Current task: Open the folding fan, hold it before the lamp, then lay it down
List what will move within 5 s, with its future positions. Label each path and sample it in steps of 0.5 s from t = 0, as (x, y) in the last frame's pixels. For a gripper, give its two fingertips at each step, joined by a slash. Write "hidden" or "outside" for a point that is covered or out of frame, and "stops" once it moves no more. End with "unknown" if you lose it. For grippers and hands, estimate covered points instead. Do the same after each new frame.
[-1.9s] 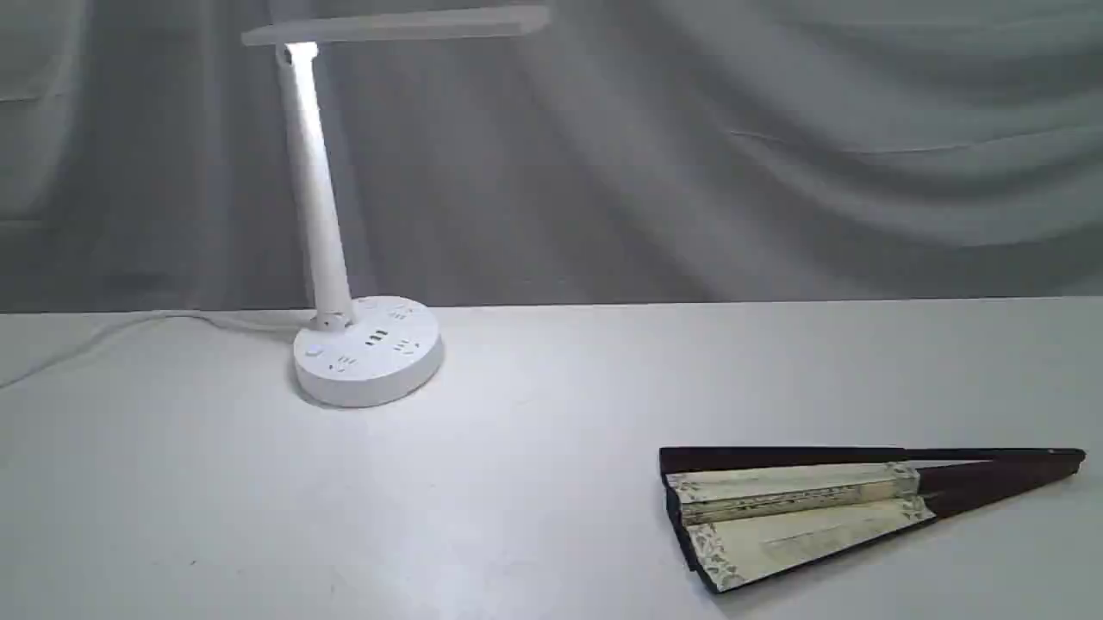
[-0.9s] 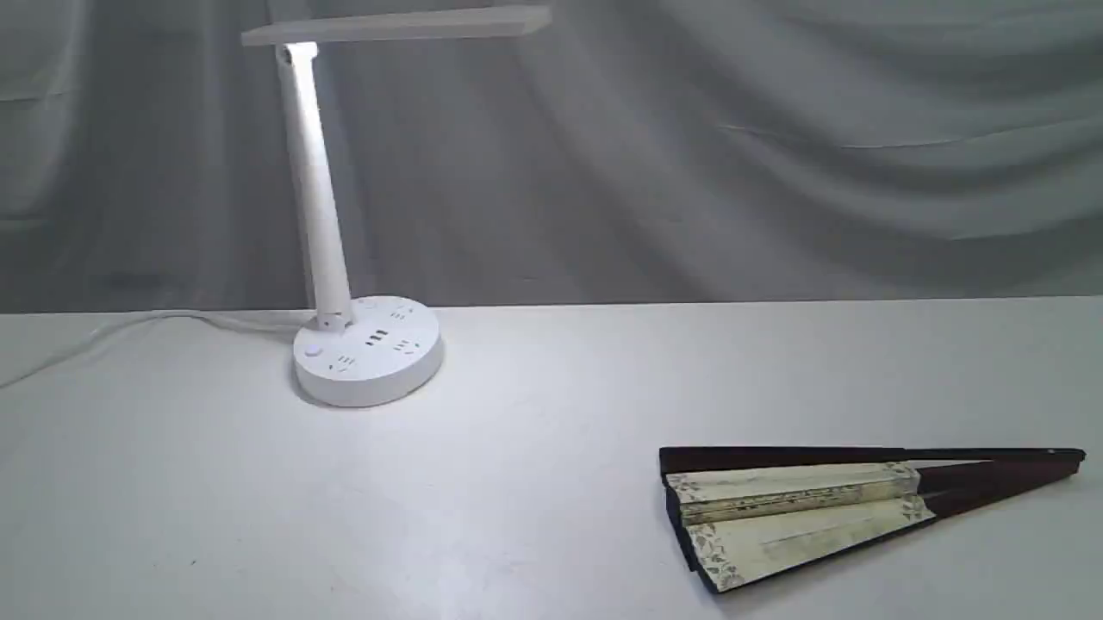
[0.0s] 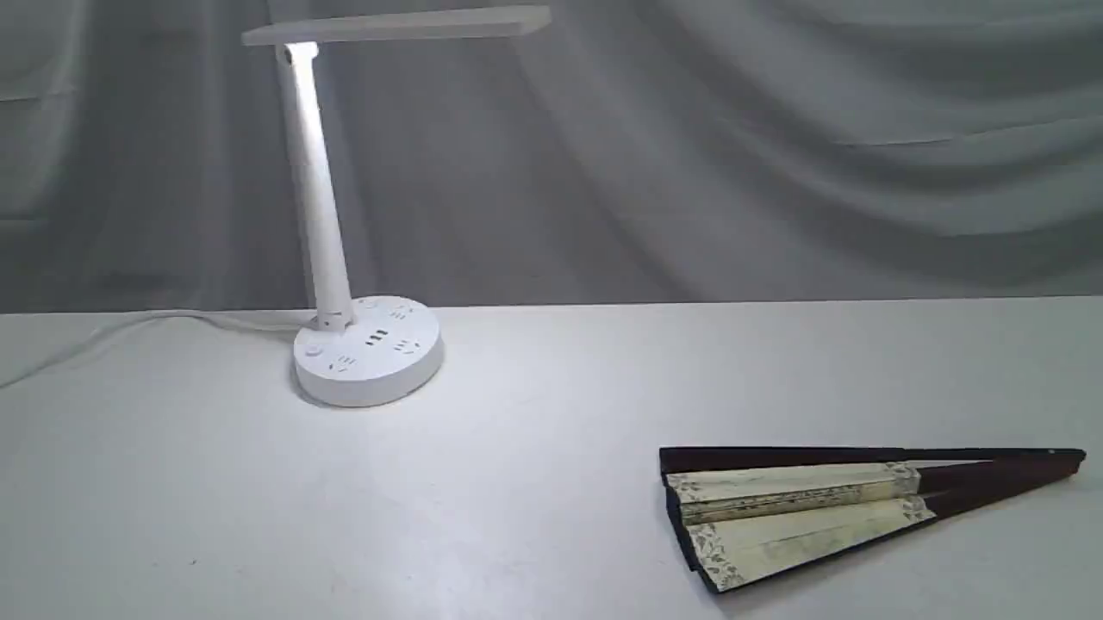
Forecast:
cream and maroon folding fan: (841, 501) (841, 501) (841, 501) (841, 501) (841, 501) (841, 501) (841, 501) (840, 501) (836, 498) (807, 519) (787, 533)
robot's left gripper: outside outside outside (58, 468)/(58, 468) (282, 510)/(282, 510) (343, 555)/(343, 555) (304, 557)/(304, 557) (302, 591)/(302, 591) (300, 595)/(300, 595) (298, 615)/(298, 615) (296, 616)/(300, 616)
robot's right gripper: outside outside outside outside (1050, 497)/(1088, 499) (869, 447)/(911, 432) (783, 479)/(813, 443) (774, 516)/(801, 472) (754, 484)/(811, 477) (709, 493)/(771, 504) (709, 497)/(773, 509)

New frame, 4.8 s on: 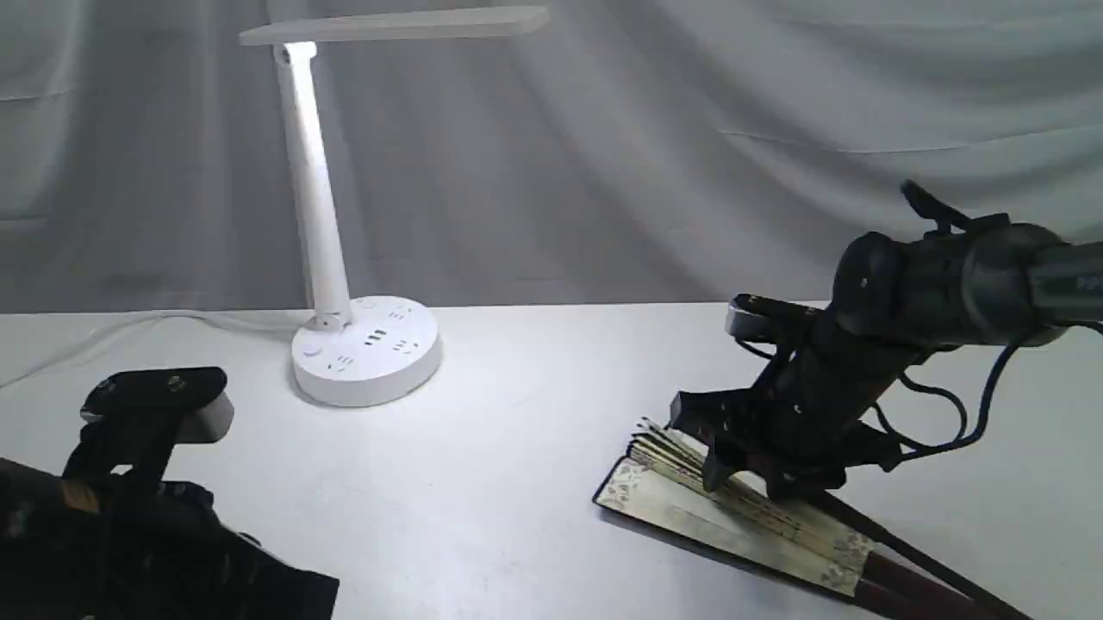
cream and maroon folding fan: (789, 532) (783, 535) (777, 538) (776, 539) (776, 539) (766, 536) (744, 504) (731, 486) (723, 466) (722, 433) (729, 400)
robot's left gripper: (298, 616)/(298, 616) (294, 616)/(302, 616) outside outside outside outside outside (302, 618)/(310, 617) (303, 604)/(311, 604) (301, 482)/(309, 482) (255, 409)/(263, 410)
robot's right gripper: (707, 493)/(769, 506) (718, 471)/(784, 482) (723, 482)/(789, 493) (814, 454)/(865, 470) (852, 522)/(897, 541) (815, 539)/(852, 569) (801, 518)/(808, 526) (769, 482)/(773, 489) (759, 463)/(762, 471) (760, 434)/(763, 443) (769, 375)/(770, 384)

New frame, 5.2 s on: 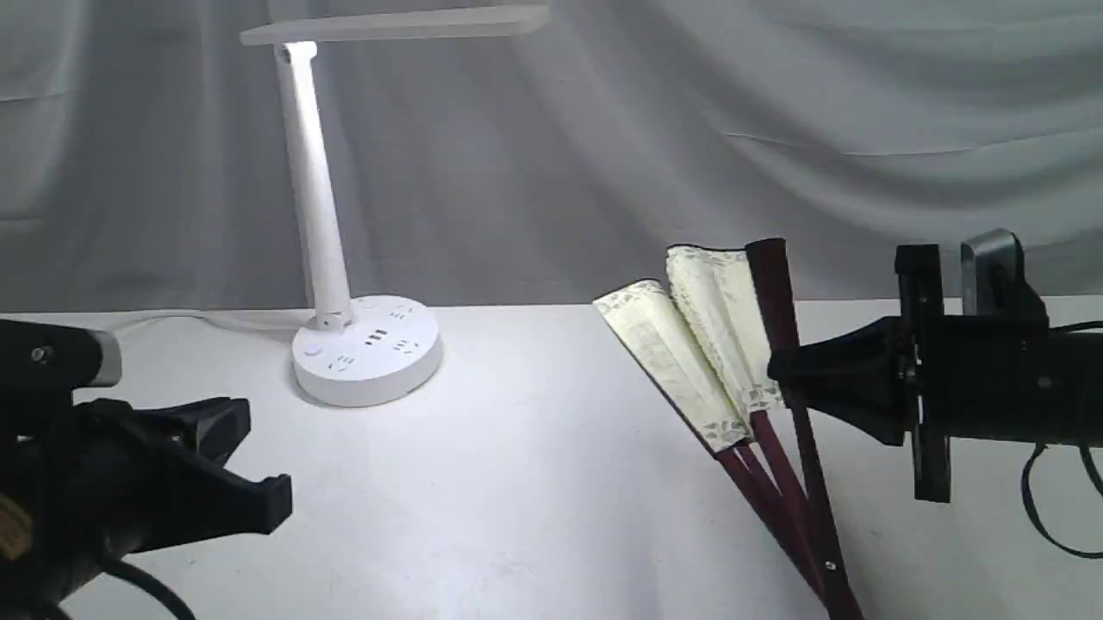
cream and maroon folding fan: (731, 389) (731, 389) (731, 389) (729, 386) (729, 386) (729, 386) (729, 387) (729, 389) (752, 415) (749, 425) (741, 415)
robot's left gripper: (246, 416)/(254, 417) (327, 462)/(334, 460) (469, 440)/(495, 399) (564, 430)/(564, 373) (670, 408)/(668, 352) (671, 380)/(670, 332) (670, 368)/(668, 343) (671, 352)/(671, 349) (676, 347)/(676, 345) (682, 367)/(681, 365) (681, 371)/(680, 369)

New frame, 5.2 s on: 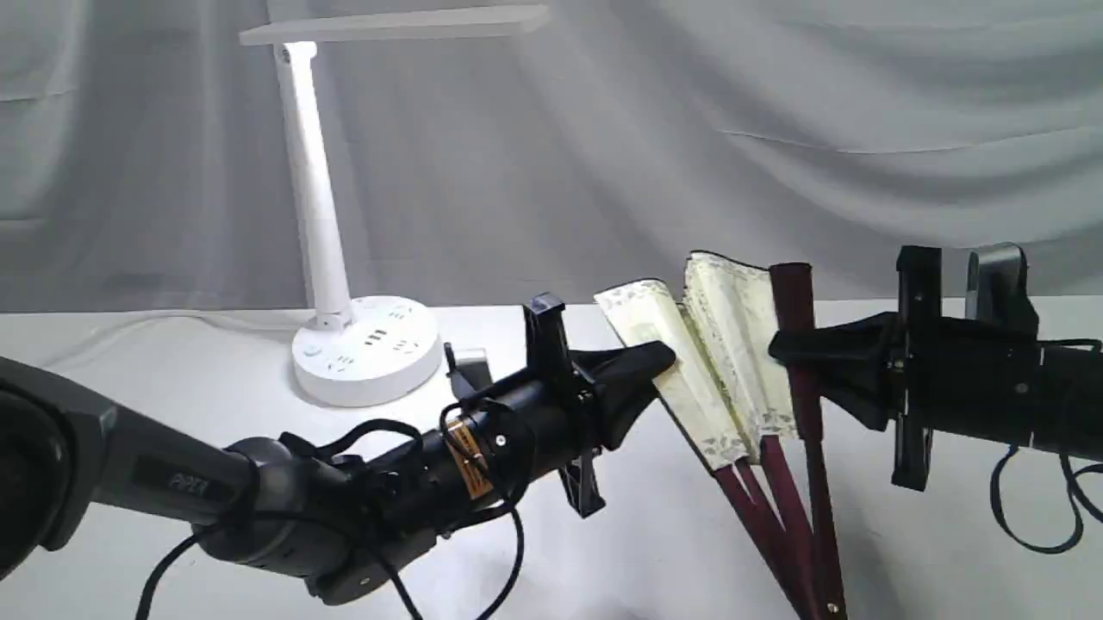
cream and maroon folding fan: (739, 406) (733, 389) (727, 384) (739, 339) (765, 294) (736, 288) (707, 278) (696, 272) (663, 278) (580, 288) (510, 272)
robot's left gripper: (671, 358)/(670, 356) (649, 331)/(649, 329) (594, 327)/(593, 325) (576, 273)/(576, 270) (554, 249)/(554, 246) (478, 276)/(478, 273) (433, 319)/(432, 316) (420, 310)/(419, 307) (404, 330)/(403, 327) (290, 373)/(288, 370) (198, 358)/(196, 355)
robot's right gripper: (771, 349)/(771, 357) (777, 343)/(777, 351) (830, 330)/(831, 338) (888, 315)/(888, 324) (968, 307)/(967, 318) (1010, 305)/(1008, 315) (1007, 310)/(1005, 320) (1006, 308)/(1004, 318) (991, 313)/(989, 323) (887, 318)/(886, 328) (826, 284)/(825, 296)

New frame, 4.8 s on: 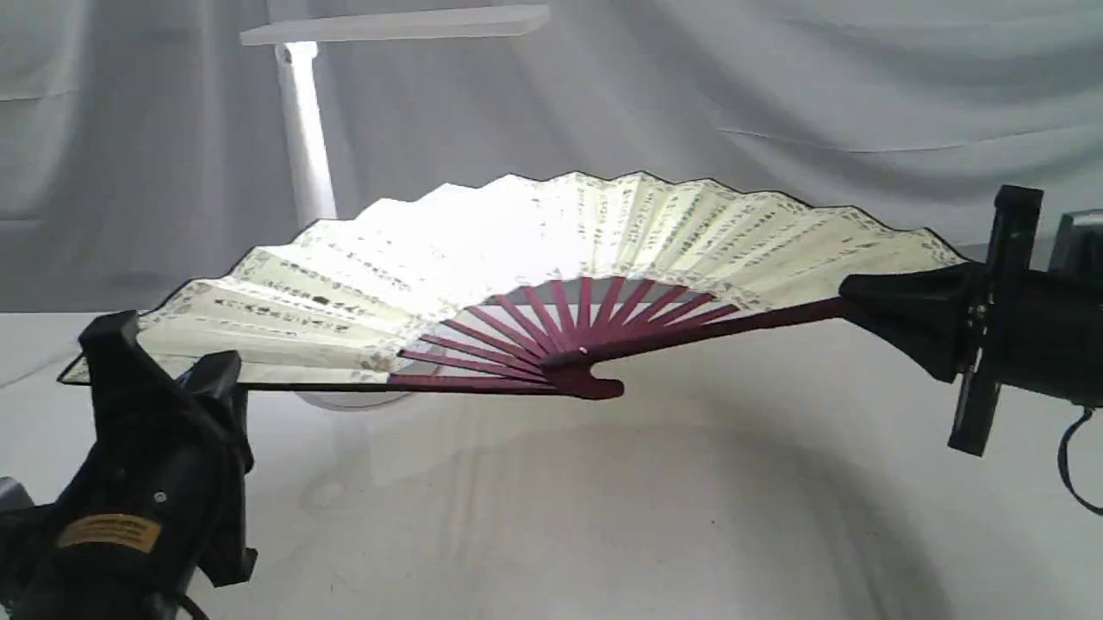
cream and maroon folding fan: (522, 282) (491, 257) (500, 195) (503, 126) (503, 126) (499, 119) (498, 117) (498, 117) (498, 117) (508, 152) (518, 213)
robot's left gripper: (223, 367)/(221, 363) (180, 332)/(178, 329) (180, 280)/(178, 277) (184, 219)/(182, 215) (181, 219)/(178, 215) (174, 211)/(172, 208) (173, 209)/(171, 206) (173, 209)/(171, 206) (173, 209)/(171, 206) (186, 232)/(184, 229) (213, 288)/(210, 284)
robot's right gripper: (843, 292)/(842, 303) (820, 271)/(820, 282) (824, 196)/(823, 208) (831, 101)/(830, 113) (830, 99)/(829, 110) (830, 98)/(829, 109) (830, 97)/(829, 108) (830, 97)/(829, 108) (830, 97)/(829, 108) (824, 120)/(822, 131) (811, 175)/(811, 185)

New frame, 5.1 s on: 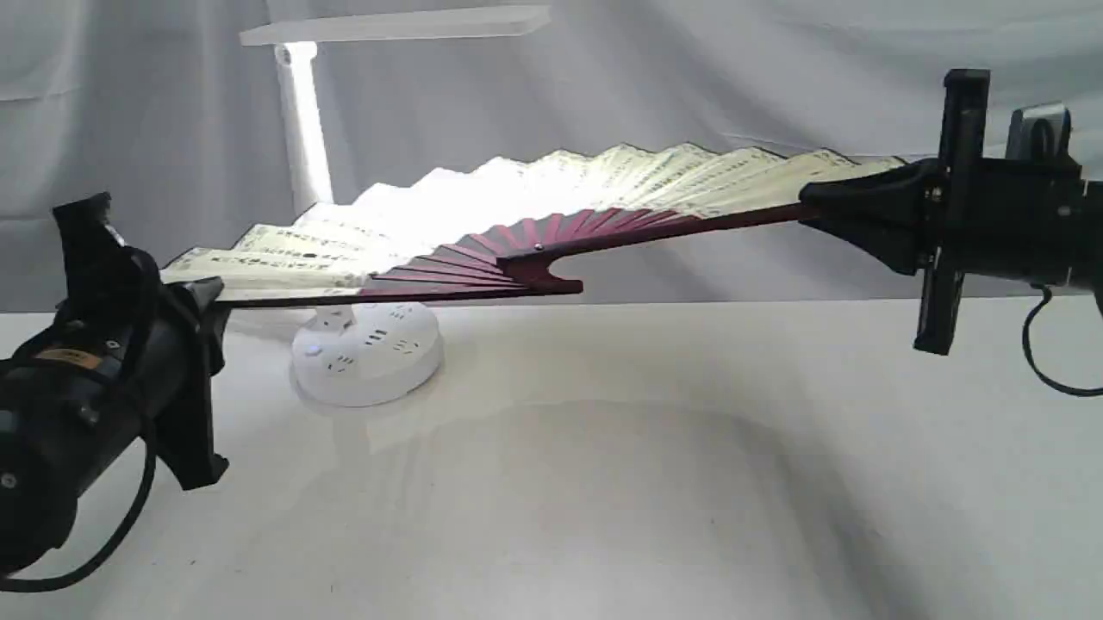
cream and maroon folding fan: (521, 226) (567, 289) (673, 349) (756, 369) (778, 389) (791, 405) (796, 421) stops
robot's left gripper: (212, 294)/(210, 290) (267, 357)/(266, 353) (415, 388)/(414, 384) (507, 387)/(506, 384) (524, 413)/(524, 411) (520, 421)/(517, 379) (541, 421)/(549, 363) (523, 470)/(547, 406) (475, 545)/(535, 505) (438, 543)/(438, 543) (149, 551)/(149, 551)
robot's right gripper: (805, 197)/(805, 207) (832, 276)/(832, 286) (953, 346)/(952, 356) (1040, 396)/(1039, 405) (1046, 417)/(1046, 425) (1050, 443)/(1051, 456) (1040, 443)/(1057, 524) outside (1089, 459)/outside (966, 487)/(1029, 490) (1043, 546)/outside

